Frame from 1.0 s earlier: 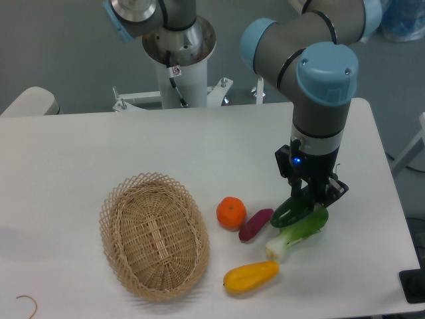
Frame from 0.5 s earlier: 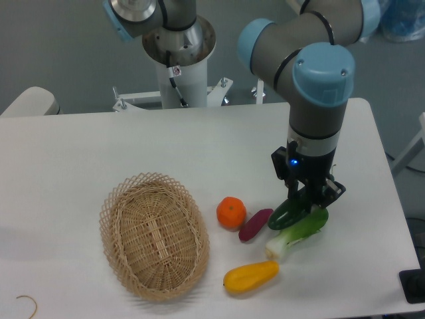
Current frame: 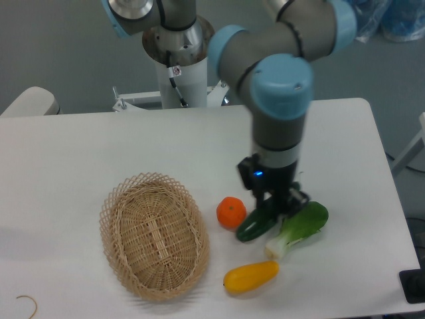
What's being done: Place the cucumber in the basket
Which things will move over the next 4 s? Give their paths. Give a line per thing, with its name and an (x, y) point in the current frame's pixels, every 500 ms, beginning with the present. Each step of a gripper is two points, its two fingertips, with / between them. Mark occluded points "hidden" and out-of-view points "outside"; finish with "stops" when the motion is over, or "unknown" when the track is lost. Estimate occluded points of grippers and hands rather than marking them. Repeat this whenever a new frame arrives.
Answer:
dark green cucumber: (268, 213) (212, 223) (180, 234) (167, 240) (159, 242) (159, 247) stops
gripper: (276, 217)/(266, 210) (212, 223)/(201, 218) (183, 239)/(172, 236) (170, 247)/(159, 246) (166, 244)/(153, 241) (176, 254)/(138, 248) (203, 261)/(164, 250) (277, 233)/(240, 213) (309, 217)/(271, 195)

